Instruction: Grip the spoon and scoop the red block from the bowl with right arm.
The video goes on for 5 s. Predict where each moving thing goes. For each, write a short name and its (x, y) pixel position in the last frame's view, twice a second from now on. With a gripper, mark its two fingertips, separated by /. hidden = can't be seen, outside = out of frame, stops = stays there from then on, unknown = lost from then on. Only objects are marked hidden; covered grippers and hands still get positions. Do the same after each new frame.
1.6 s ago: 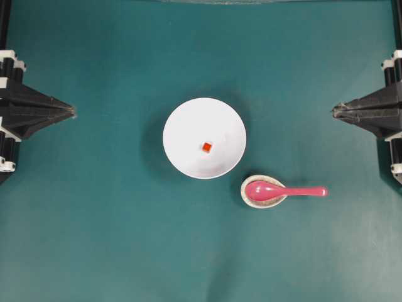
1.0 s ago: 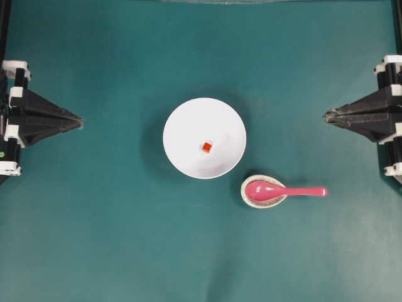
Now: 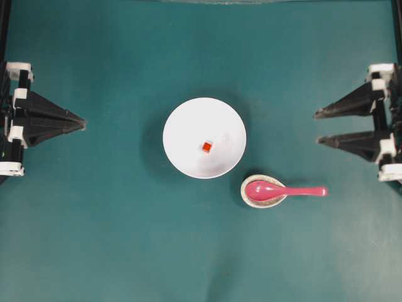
pink spoon: (283, 191) (283, 191) (283, 191) (283, 191) (283, 191) (283, 191) (283, 191) (283, 191) (286, 189) (285, 176) (278, 154)
robot's right gripper: (322, 150)/(318, 108) (312, 181)/(305, 143) (303, 197)/(300, 162) (298, 204)/(297, 170) (299, 205)/(298, 172) (299, 206)/(297, 173) (299, 206)/(297, 174) (299, 201)/(297, 179) (302, 200)/(300, 178) (304, 194)/(302, 171) (295, 165)/(295, 141)

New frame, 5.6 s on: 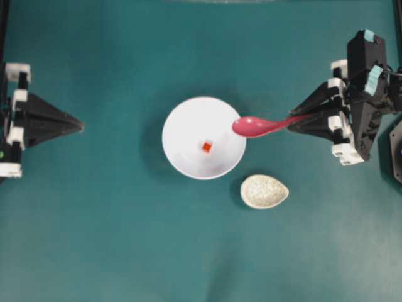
pink spoon: (271, 125) (257, 120) (248, 120) (242, 123) (238, 133) (234, 142) (224, 143) (211, 136) (206, 134) (204, 132) (202, 129)
small red block: (207, 147) (207, 147) (207, 147) (206, 147) (205, 147) (204, 147) (196, 143) (184, 135) (178, 133) (177, 132) (175, 130)
robot's right gripper: (291, 133)/(292, 110) (276, 125)/(278, 103) (261, 122)/(265, 101) (253, 130)/(257, 108) (248, 142)/(250, 121) (239, 147)/(240, 125) (228, 147)/(230, 126) (216, 142)/(218, 120) (209, 139)/(211, 117) (208, 139)/(210, 116) (203, 136)/(205, 114)

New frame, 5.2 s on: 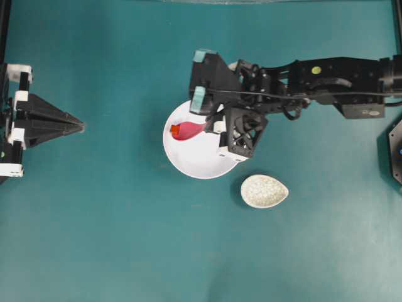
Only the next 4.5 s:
pink spoon: (202, 128) (204, 126) (220, 132) (232, 135) (233, 133) (232, 128) (232, 121) stops
small red block: (175, 130) (175, 126) (191, 132) (203, 134) (202, 131) (199, 126) (196, 119) (198, 120) stops
robot's right gripper: (205, 135)/(209, 113) (213, 136)/(216, 113) (231, 139)/(234, 115) (249, 147)/(251, 124) (249, 146)/(251, 123) (247, 139)/(248, 114) (250, 133)/(251, 105) stops

